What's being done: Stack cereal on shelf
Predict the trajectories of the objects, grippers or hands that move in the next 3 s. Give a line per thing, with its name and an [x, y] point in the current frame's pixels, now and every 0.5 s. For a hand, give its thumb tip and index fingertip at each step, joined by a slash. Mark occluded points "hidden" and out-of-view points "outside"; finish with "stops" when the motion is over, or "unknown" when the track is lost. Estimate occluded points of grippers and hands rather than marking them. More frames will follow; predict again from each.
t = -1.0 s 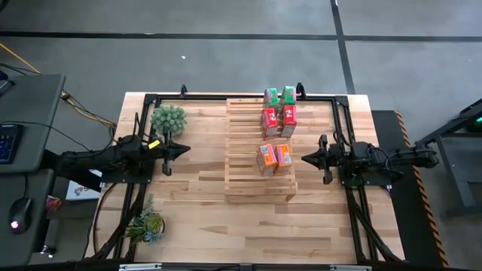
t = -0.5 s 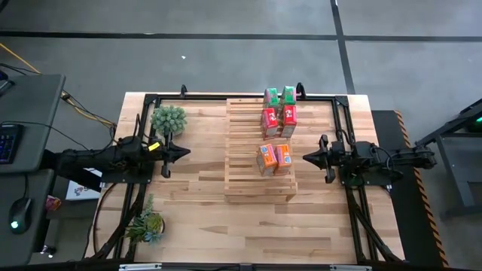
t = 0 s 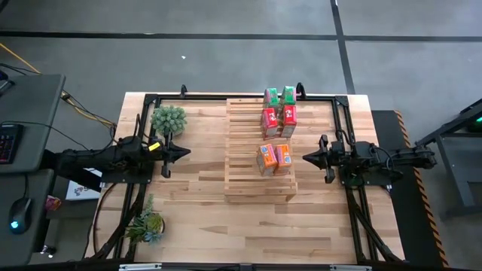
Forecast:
human hand: outside outside outside [0, 230]/[8, 215] [0, 218]/[15, 201] stops

